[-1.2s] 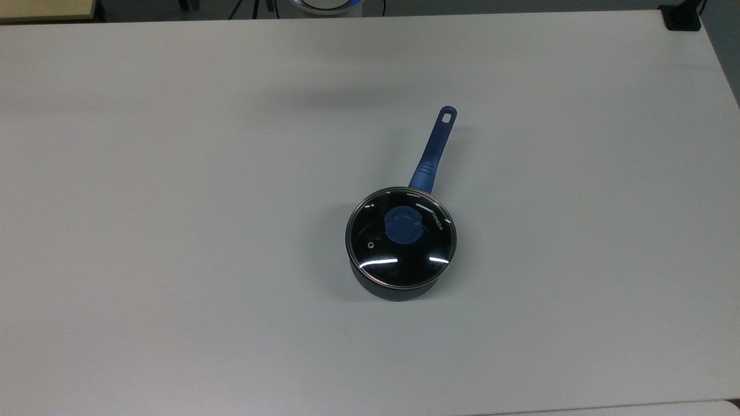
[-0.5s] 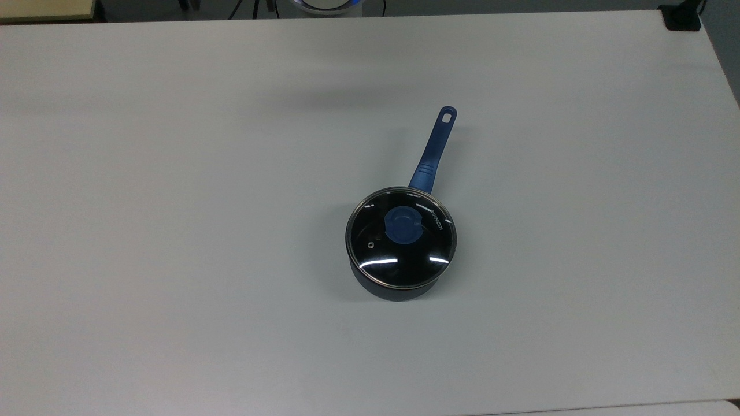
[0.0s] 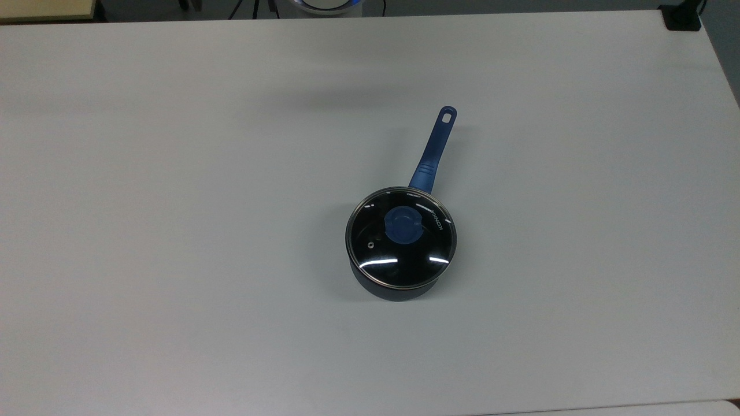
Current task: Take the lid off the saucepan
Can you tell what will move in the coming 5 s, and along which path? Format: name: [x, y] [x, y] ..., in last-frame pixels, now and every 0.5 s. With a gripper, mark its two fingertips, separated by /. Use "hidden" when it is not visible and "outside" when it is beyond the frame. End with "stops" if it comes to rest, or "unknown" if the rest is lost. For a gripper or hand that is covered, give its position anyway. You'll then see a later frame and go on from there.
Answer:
glass lid with blue knob: [401, 237] [401, 237] [401, 237] [401, 237] [401, 237] [401, 237] [402, 237] [404, 238] [402, 239] [370, 233] [315, 223]
robot gripper: outside outside [302, 132]/[372, 135] [350, 182]/[415, 180] [365, 207]/[429, 204] [373, 230]/[438, 228] [377, 235]/[437, 233] [384, 233]/[429, 232] [382, 233]/[427, 232] [349, 228]/[396, 228] [293, 219]/[340, 220]

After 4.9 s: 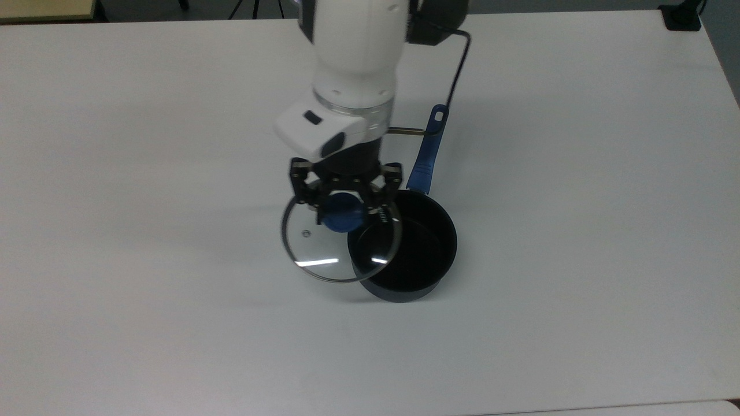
glass lid with blue knob: [341, 228] [238, 205] [244, 156] [275, 151] [289, 152] [299, 149] [309, 147] stops
robot gripper: [319, 223]/[367, 224] [214, 201]/[259, 205] [221, 154]/[261, 154] [254, 151]/[293, 148] [269, 150]/[307, 147] [279, 147]/[316, 143] [289, 144]/[325, 139] [290, 143]/[326, 139] [290, 143]/[326, 139] [283, 142]/[334, 133] [258, 92]/[322, 88]

